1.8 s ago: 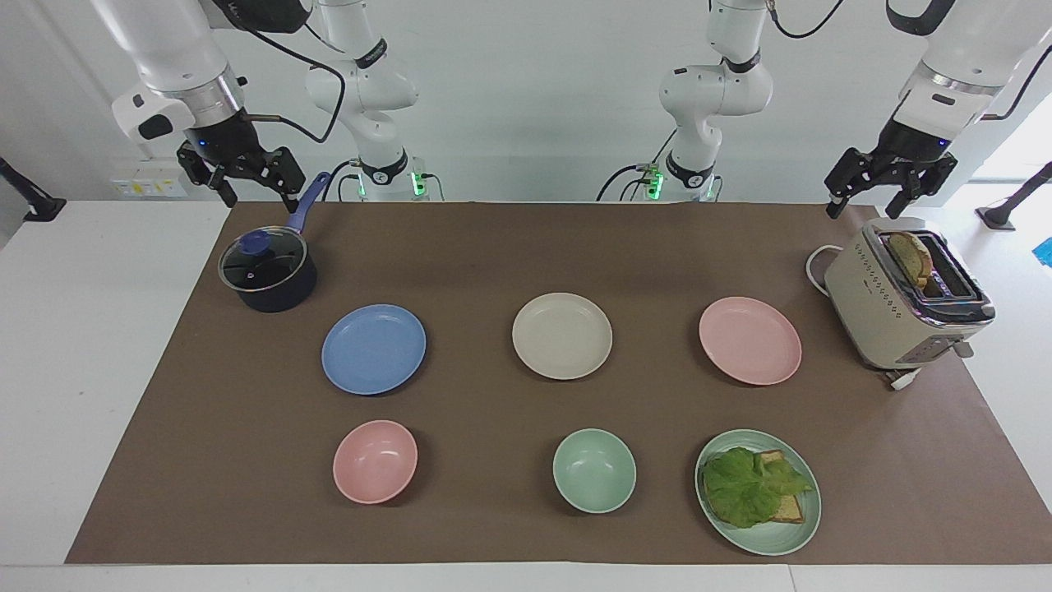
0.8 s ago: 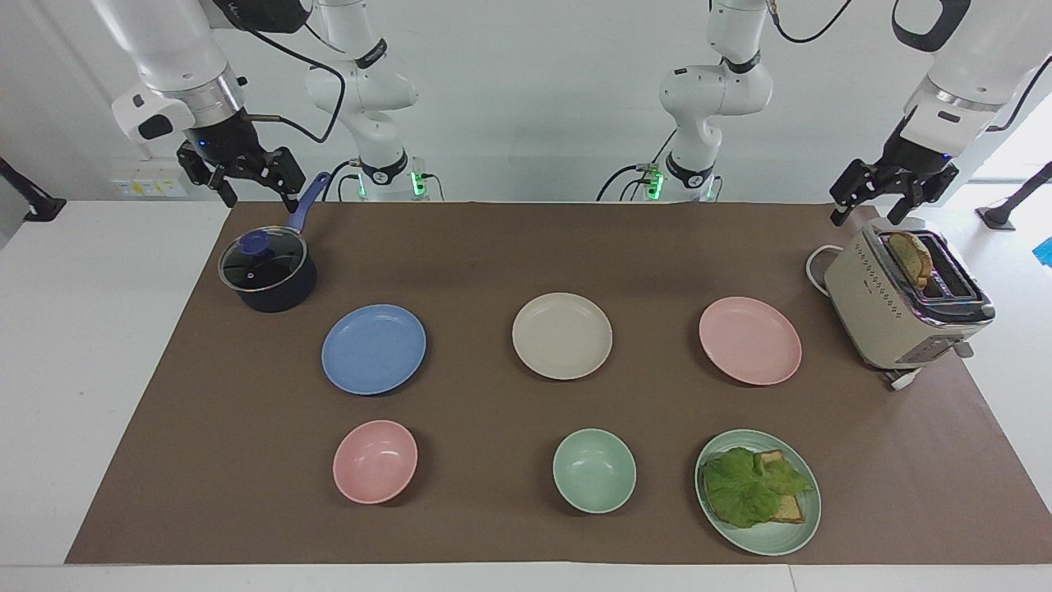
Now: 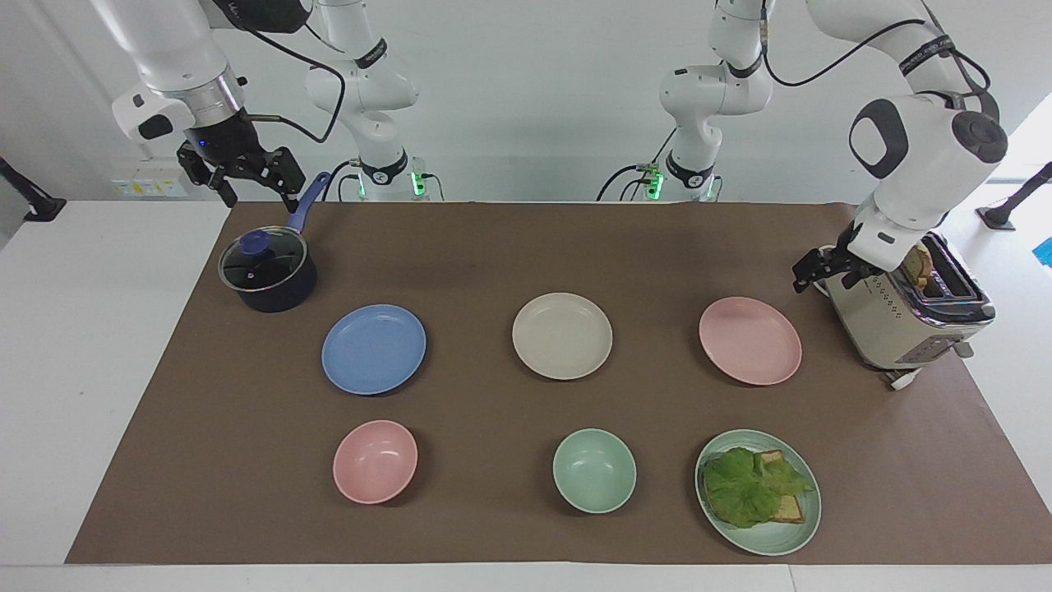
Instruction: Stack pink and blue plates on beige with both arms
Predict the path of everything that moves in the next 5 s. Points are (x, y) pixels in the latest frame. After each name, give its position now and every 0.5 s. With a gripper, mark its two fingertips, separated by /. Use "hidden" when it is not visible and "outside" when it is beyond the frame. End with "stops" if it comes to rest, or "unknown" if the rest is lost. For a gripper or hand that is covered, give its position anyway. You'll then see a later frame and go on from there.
pink plate: (750, 340) (750, 340) (750, 340) (749, 340) (740, 334) (698, 319) (627, 311) (573, 316) (562, 327) stops
robot's left gripper: (802, 288)/(847, 283) (779, 325)/(820, 320) (763, 329)/(802, 324) (774, 330)/(787, 329) (787, 321)/(790, 321) (756, 309)/(758, 309) (669, 299)/(672, 299) (614, 312)/(617, 312) (601, 316)/(615, 317) (616, 323)/(658, 325) (737, 326)/(782, 325)

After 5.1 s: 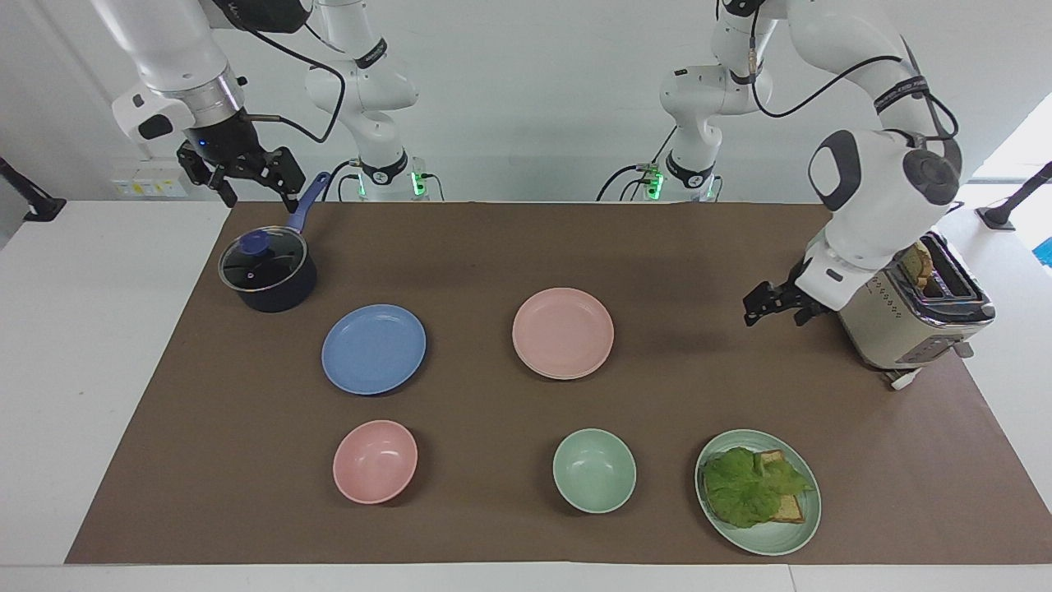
blue plate: (373, 349) (373, 349) (373, 349) (373, 349) (373, 349) (373, 349) (373, 349) (374, 352) (383, 336) (398, 314) (527, 309)
robot's left gripper: (751, 322)/(798, 321) (811, 277)/(865, 275) (821, 256)/(876, 253) (831, 249)/(888, 247) (837, 246)/(895, 244) stops
robot's right gripper: (234, 203)/(292, 208) (231, 207)/(289, 211) (231, 211)/(291, 213) (250, 258)/(306, 258) (275, 318)/(326, 318) (303, 356)/(348, 354) (303, 363)/(342, 361) (324, 361)/(330, 361) (319, 339)/(322, 339) (375, 316)/(378, 315) (469, 316)/(471, 315)

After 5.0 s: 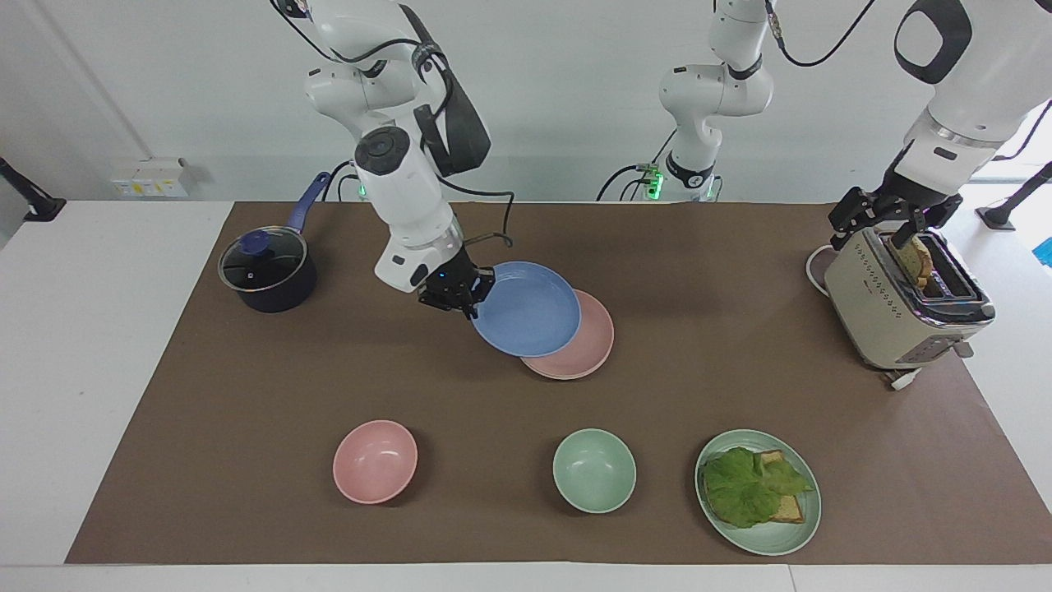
blue plate: (526, 309) (555, 321) (558, 325) stops
robot's right gripper: (467, 316)/(470, 315) (502, 328)/(505, 327) (510, 334)/(512, 334) (510, 336)/(513, 335) (502, 339)/(522, 334) (436, 349)/(485, 340) (380, 320)/(433, 318) (333, 262)/(392, 265) (267, 216)/(324, 226) (236, 201)/(293, 210) (238, 202)/(295, 210)

